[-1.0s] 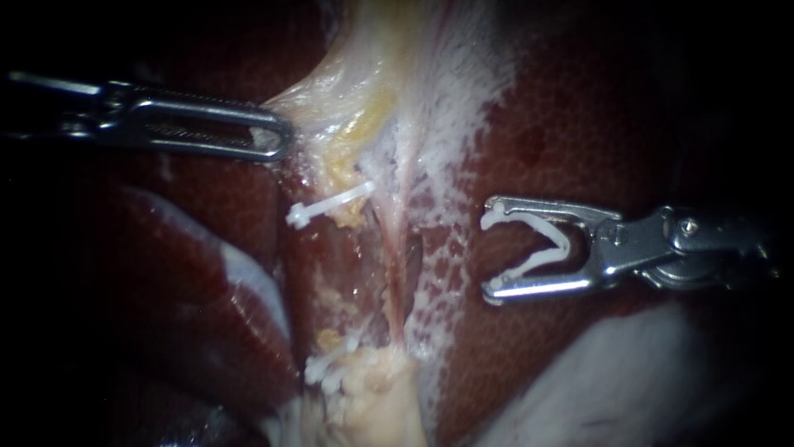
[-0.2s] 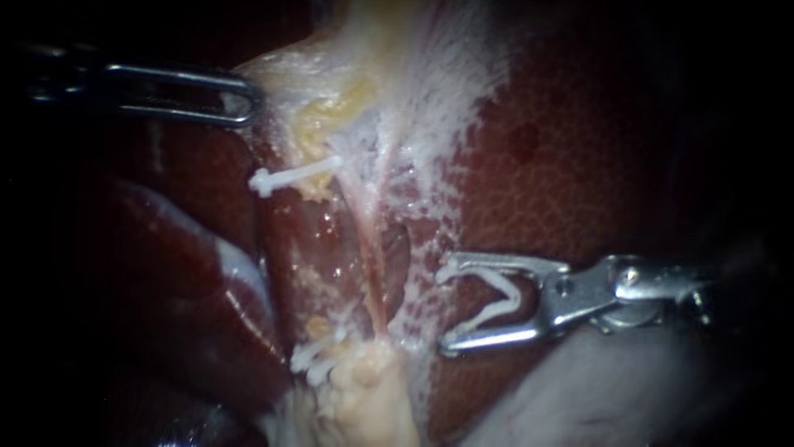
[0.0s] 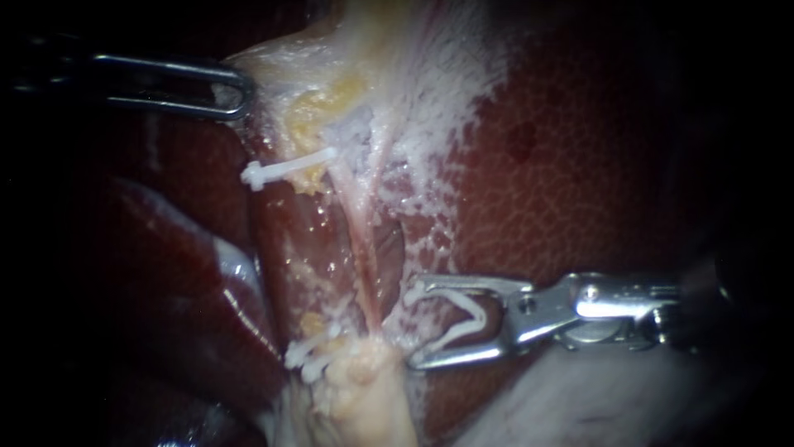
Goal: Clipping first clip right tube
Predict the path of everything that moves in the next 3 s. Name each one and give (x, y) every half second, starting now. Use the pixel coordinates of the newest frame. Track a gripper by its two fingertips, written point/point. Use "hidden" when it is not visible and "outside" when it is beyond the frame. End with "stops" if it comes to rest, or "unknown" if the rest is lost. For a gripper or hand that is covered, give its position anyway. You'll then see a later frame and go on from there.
white surgical clip: (448, 319) (425, 324) (403, 330) (385, 334) (392, 334) stops
left gripper: (252, 86)/(247, 106) (254, 89)/(249, 110) (256, 93)/(251, 114) (258, 96)/(253, 117) stops
right gripper: (407, 283)/(408, 363) (384, 291)/(384, 369) (362, 299)/(360, 375) (344, 305)/(340, 380) (351, 308)/(347, 376) (349, 312)/(344, 376) (356, 323)/(351, 358)

